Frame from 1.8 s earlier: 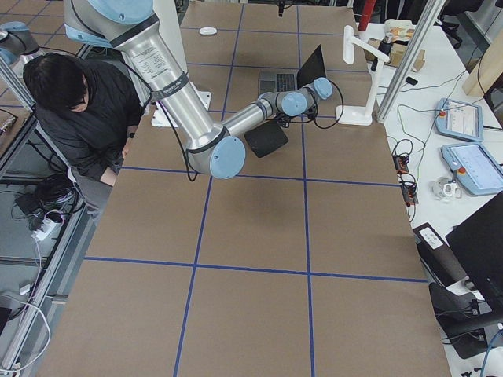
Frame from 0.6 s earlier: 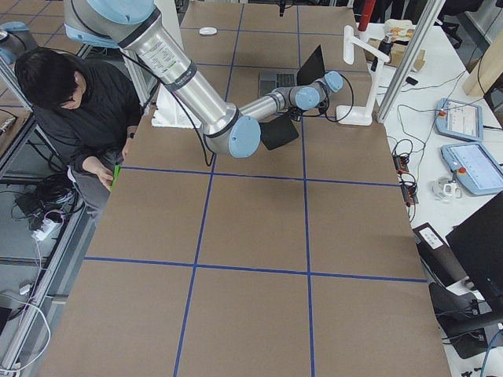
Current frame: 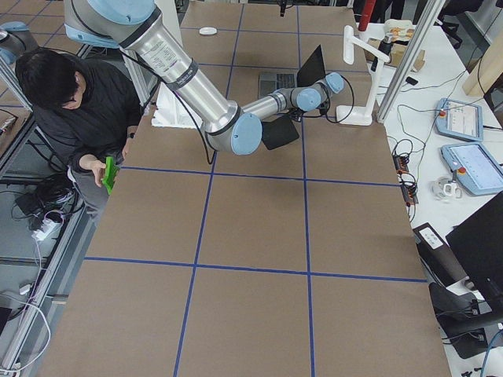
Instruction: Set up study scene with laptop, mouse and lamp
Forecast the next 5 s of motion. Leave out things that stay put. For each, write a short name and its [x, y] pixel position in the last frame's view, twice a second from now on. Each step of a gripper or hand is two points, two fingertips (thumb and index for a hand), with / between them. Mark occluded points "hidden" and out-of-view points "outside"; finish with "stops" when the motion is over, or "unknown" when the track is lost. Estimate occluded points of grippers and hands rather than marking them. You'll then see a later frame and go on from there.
green-handled tool: [109, 174] [102, 179] [96, 184] [92, 189] [88, 193] hidden hidden hidden hidden hidden hidden
hand on the left: [106, 166]/[101, 186] [98, 171]/[97, 186] [90, 176]/[94, 187] [85, 180]/[90, 191] [80, 183]/[85, 194] [88, 180]/[92, 190] [108, 171]/[107, 181] [122, 165]/[119, 174] outside outside outside
robot's right gripper: [285, 116]/[285, 116] [284, 114]/[284, 114] [286, 114]/[286, 114] [286, 110]/[286, 110] [285, 111]/[286, 111] [286, 112]/[286, 112] [287, 113]/[287, 114] [288, 113]/[288, 114] [289, 113]/[289, 114] [290, 109]/[290, 120] [293, 106]/[295, 122]

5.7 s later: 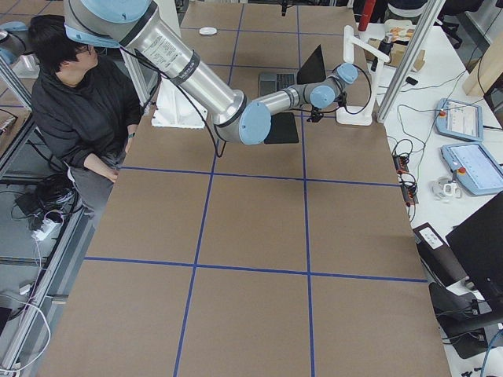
robot's left gripper: [282, 2]/[281, 12] [282, 1]/[281, 12] outside/[275, 9] [264, 3]/[264, 12] [250, 11]/[252, 19] [236, 17]/[237, 24] [228, 12]/[228, 18] [224, 16]/[225, 24] [218, 24]/[218, 31] [216, 20]/[216, 27] [215, 19]/[215, 26]
robot's right gripper: [304, 104]/[307, 121] [311, 118]/[314, 135] [316, 137]/[317, 156] [308, 144]/[308, 162] [302, 144]/[302, 163] [303, 143]/[302, 162] [303, 143]/[303, 162] [301, 144]/[301, 164] [290, 151]/[289, 170] [281, 157]/[280, 177] [276, 161]/[275, 181]

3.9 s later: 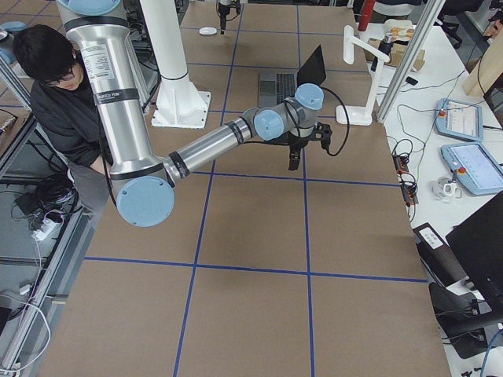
robot's left gripper: [219, 24]/[219, 31] [216, 20]/[217, 28] [215, 19]/[215, 26] [212, 19]/[212, 27] [208, 21]/[208, 30] [208, 21]/[207, 29] [208, 20]/[207, 29] [207, 23]/[206, 31] stops
robot's right gripper: [292, 150]/[291, 169] [283, 155]/[282, 175] [276, 161]/[275, 180] stops

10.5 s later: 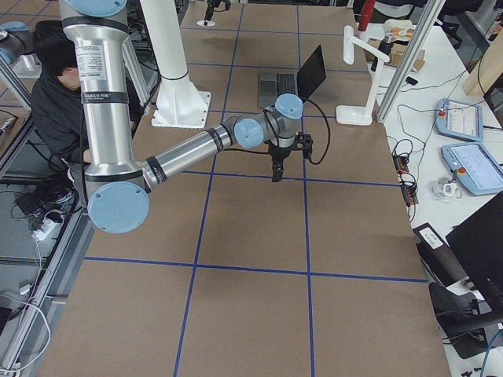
white computer mouse: [206, 23] [209, 26] [215, 29] [222, 33] [233, 30] [246, 24] [258, 15] [271, 9] [285, 9] [299, 9] [294, 23]
robot's left gripper: [201, 19]/[201, 23] [204, 23]/[204, 26] [210, 30]/[211, 32] [216, 33]/[217, 34] [230, 29]/[232, 29] [241, 23]/[243, 22] [254, 14]/[254, 13] [267, 6]/[267, 6] [281, 6]/[282, 7] [294, 7]/[296, 9] [299, 9]/[301, 11]

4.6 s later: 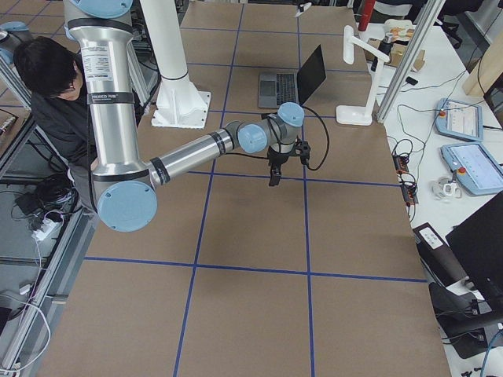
white computer mouse: [303, 9] [292, 27] [281, 45] [273, 64] [268, 83] [270, 97] [273, 109] [276, 117] [277, 118] [279, 120] [280, 121]
robot's left gripper: [297, 7]/[299, 9] [297, 12]/[299, 14] [281, 40]/[284, 44] [263, 63]/[266, 68] [261, 80]/[264, 86] [268, 94]/[270, 102] [271, 107]/[273, 115] [273, 112]/[274, 121] [275, 113]/[276, 122] stops
robot's right gripper: [271, 167]/[271, 185] [272, 168]/[272, 186] [276, 172]/[276, 191] [274, 191]/[275, 213] [260, 219]/[260, 244] [252, 230]/[249, 257] [251, 232]/[249, 258] stops

